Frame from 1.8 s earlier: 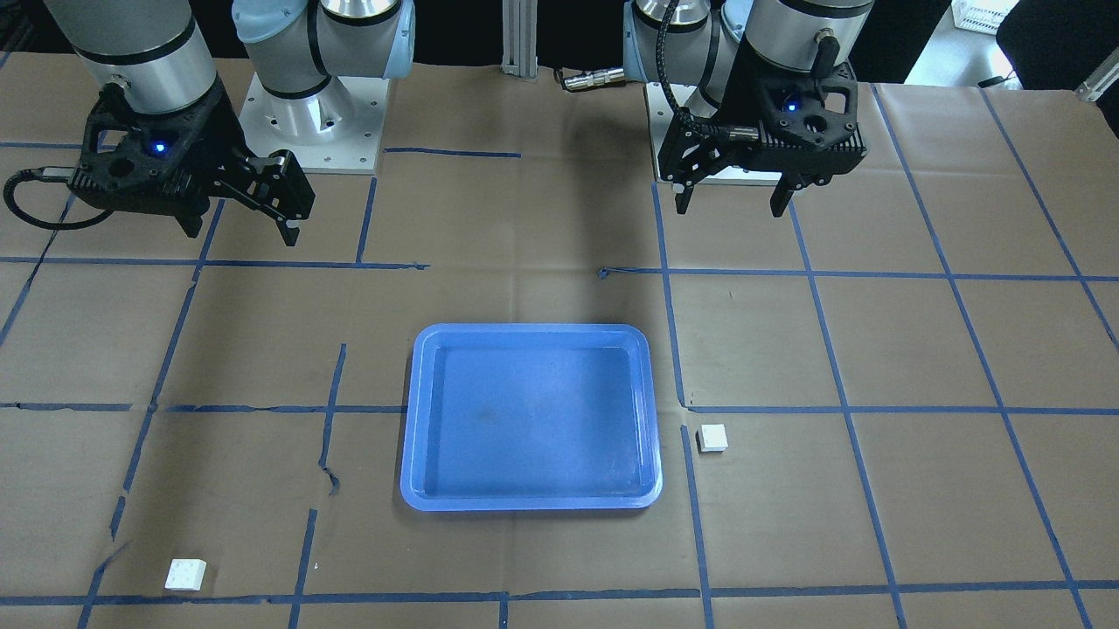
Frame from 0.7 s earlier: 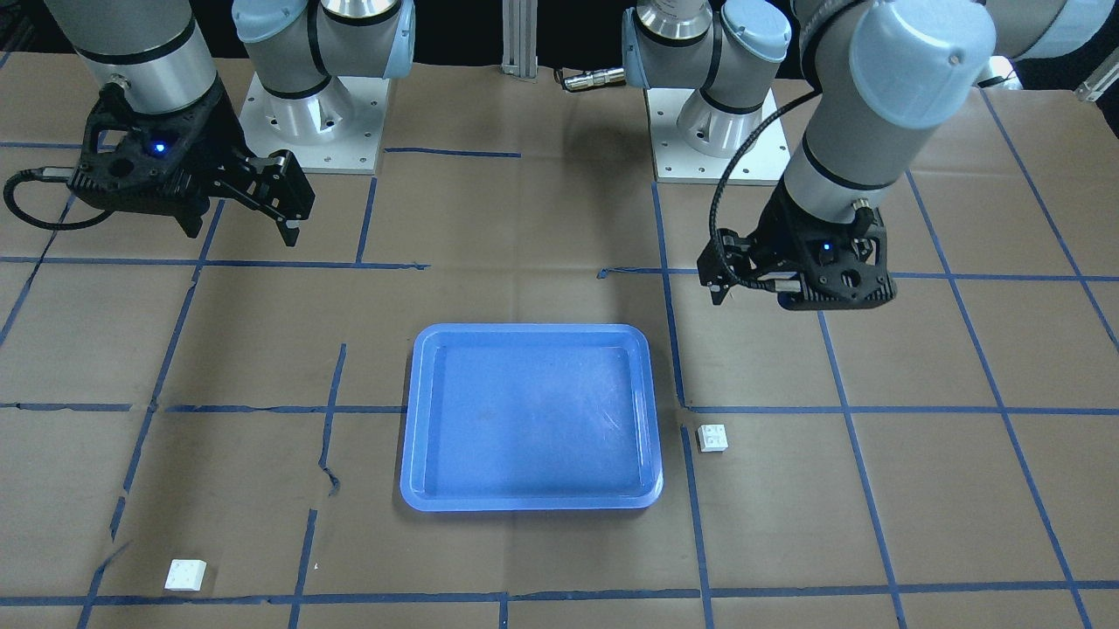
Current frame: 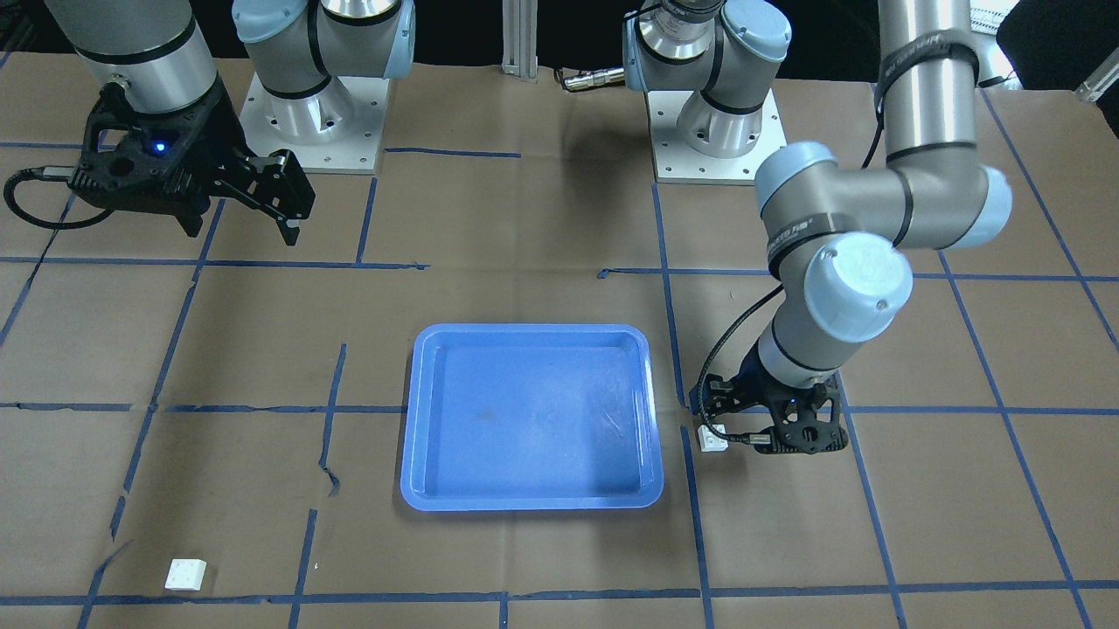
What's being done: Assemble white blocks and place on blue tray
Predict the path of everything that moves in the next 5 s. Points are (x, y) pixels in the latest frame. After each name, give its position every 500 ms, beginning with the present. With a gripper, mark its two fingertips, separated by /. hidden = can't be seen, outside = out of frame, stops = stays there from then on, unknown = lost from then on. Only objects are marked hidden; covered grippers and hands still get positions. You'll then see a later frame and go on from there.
white studded block: (712, 439) (712, 440) hidden hidden hidden hidden hidden (544, 404) stops
robot's left gripper: (771, 417)/(705, 420) (750, 437)/(691, 440) (738, 439)/(695, 441) (732, 446)/(708, 446) (689, 443)/(665, 432) (609, 425)/(599, 403) (558, 413)/(558, 391) (540, 413)/(541, 392) (541, 413)/(543, 364) (550, 367)/(551, 306) (573, 293)/(566, 228)
robot's right gripper: (292, 241)/(203, 233) (292, 241)/(203, 233) (292, 241)/(203, 233) (291, 241)/(202, 234) (276, 237)/(180, 252) (255, 236)/(171, 284) (182, 267)/(136, 338) (104, 349)/(78, 429) (88, 427)/(60, 511) (133, 487)/(104, 568) (165, 519)/(140, 597)

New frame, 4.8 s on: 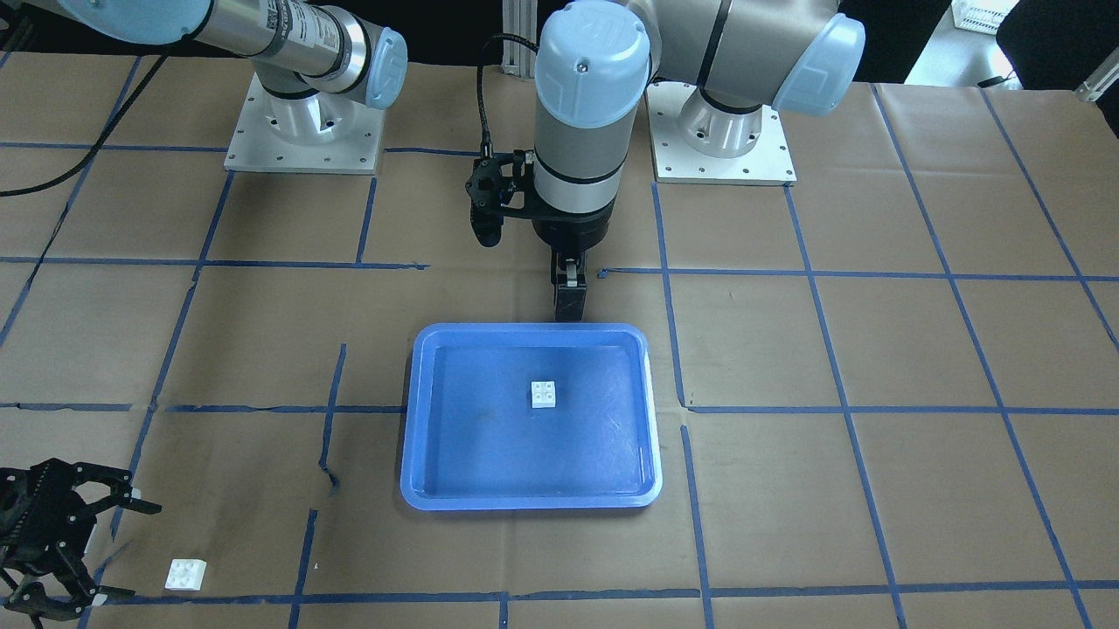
white block: (185, 575) (185, 575) (185, 575) (183, 574) (178, 573) (226, 542) (274, 510) (404, 451) (472, 418) (499, 403) (506, 402)
robot's left gripper: (564, 314)/(561, 249) (600, 272)/(573, 211) (684, 252)/(618, 210) (766, 236)/(680, 219) (774, 232)/(689, 234) stops
robot's right gripper: (157, 513)/(130, 592) (175, 528)/(151, 604) (187, 532)/(166, 605) (193, 546)/(180, 592) (184, 560)/(175, 589) (206, 545)/(198, 576) (315, 469)/(313, 498) (418, 428)/(416, 454) (478, 407)/(475, 431) (504, 389)/(502, 410) (513, 389)/(510, 410)

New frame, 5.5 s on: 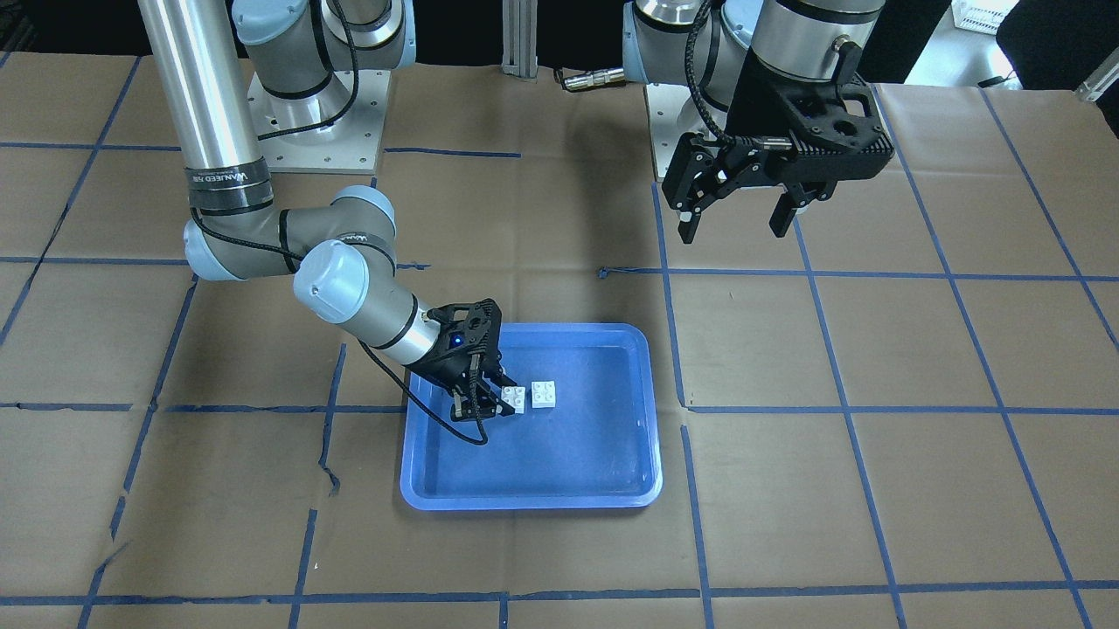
robot's right gripper: (514, 389)/(511, 410) (517, 386)/(515, 408) (522, 383)/(520, 405) (523, 383)/(521, 404) (525, 381)/(524, 402) (529, 379)/(527, 400) (529, 380)/(528, 401) (529, 379)/(528, 401) (529, 376)/(527, 404) (529, 373)/(525, 410) (517, 357)/(500, 417)

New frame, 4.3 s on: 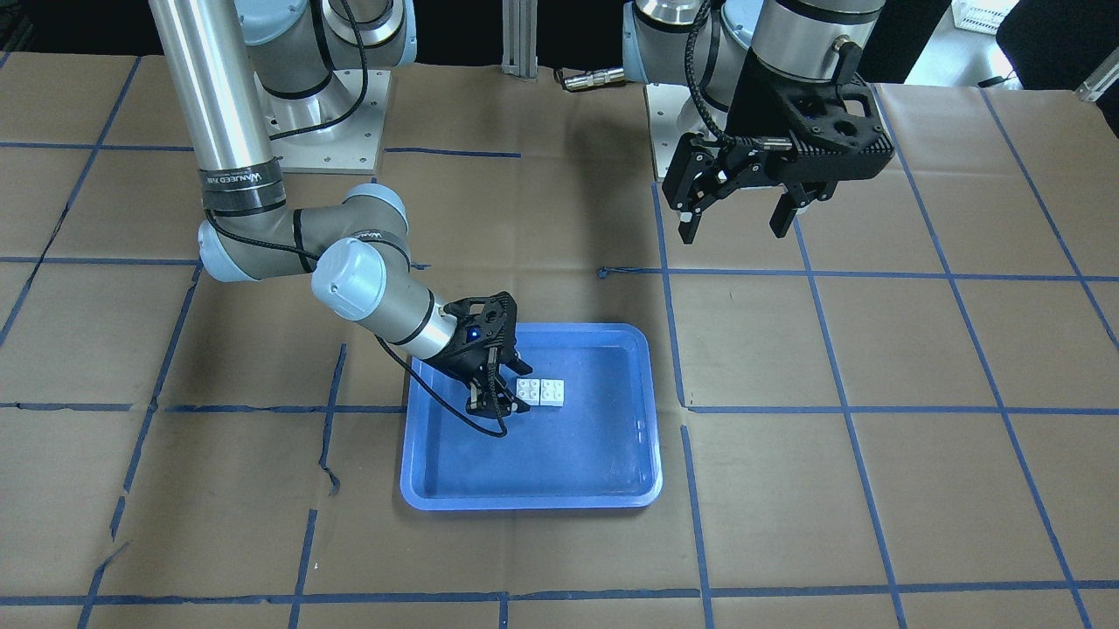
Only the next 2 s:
robot's right gripper: (529, 374)/(526, 406) (525, 363)/(512, 421) (482, 338)/(453, 397) (389, 327)/(322, 371) (315, 268)/(226, 278)

